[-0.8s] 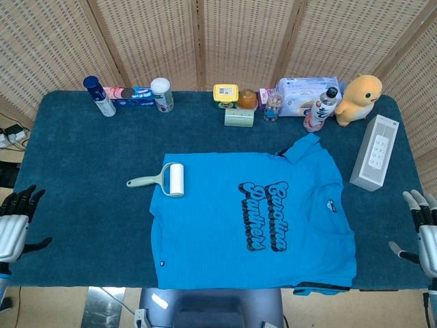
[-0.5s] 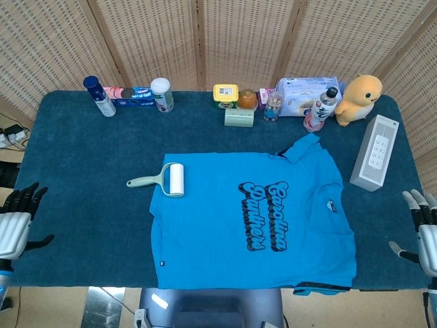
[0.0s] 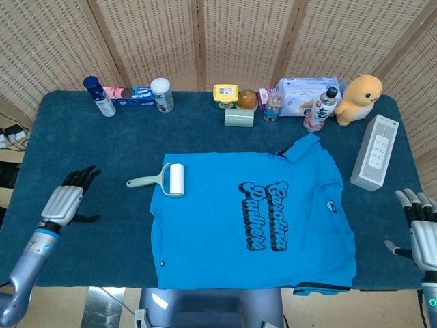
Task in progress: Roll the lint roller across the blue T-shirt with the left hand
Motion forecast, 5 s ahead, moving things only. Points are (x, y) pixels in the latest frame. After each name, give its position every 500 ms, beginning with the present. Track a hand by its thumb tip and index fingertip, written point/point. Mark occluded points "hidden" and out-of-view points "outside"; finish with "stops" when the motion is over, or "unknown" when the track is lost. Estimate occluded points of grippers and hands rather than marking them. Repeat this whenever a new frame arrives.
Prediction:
pale green lint roller: (162, 180) (162, 180) (162, 180) (164, 182) (166, 182) (168, 180) (168, 180) (166, 177) (158, 173) (161, 174) (169, 176)
left robot hand: (100, 217)/(101, 171) (128, 197)/(137, 155) (139, 197)/(143, 163) (150, 197)/(151, 169) (156, 194)/(157, 172) (159, 187)/(161, 172) (157, 184)/(159, 170) (156, 176)/(155, 165) (149, 175)/(148, 162) (153, 176)/(153, 163) (160, 178)/(161, 165)
right robot hand: (385, 241)/(397, 191) (393, 237)/(408, 188) (393, 237)/(409, 187) (393, 237)/(409, 188) (393, 238)/(409, 189) (393, 239)/(410, 189) (392, 240)/(409, 190) (392, 239)/(408, 189) (391, 238)/(407, 189) (392, 238)/(409, 189) (394, 237)/(411, 189)

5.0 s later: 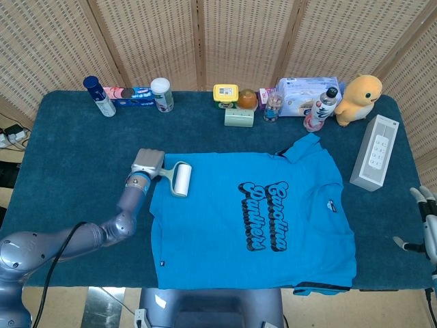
pale green lint roller: (169, 176) (182, 178) (195, 179) (208, 181) (219, 183) (229, 187) (234, 189) (216, 183) (189, 176) (169, 174) (160, 180)
left robot hand: (160, 178)/(161, 165) (172, 180)/(173, 167) (184, 182)/(186, 169) (197, 184)/(199, 171) (208, 187)/(210, 174) (218, 191)/(221, 176) (223, 192)/(226, 178) (206, 186)/(208, 173) (179, 180)/(181, 166) (160, 177)/(161, 164) (150, 187)/(154, 148)
right robot hand: (394, 237)/(411, 189) (396, 236)/(414, 188) (399, 236)/(419, 187) (400, 235)/(421, 187) (401, 234)/(423, 186) (401, 235)/(423, 186) (401, 235)/(423, 186) (400, 236)/(420, 186) (397, 236)/(416, 187) (394, 238)/(412, 188) (392, 238)/(410, 189)

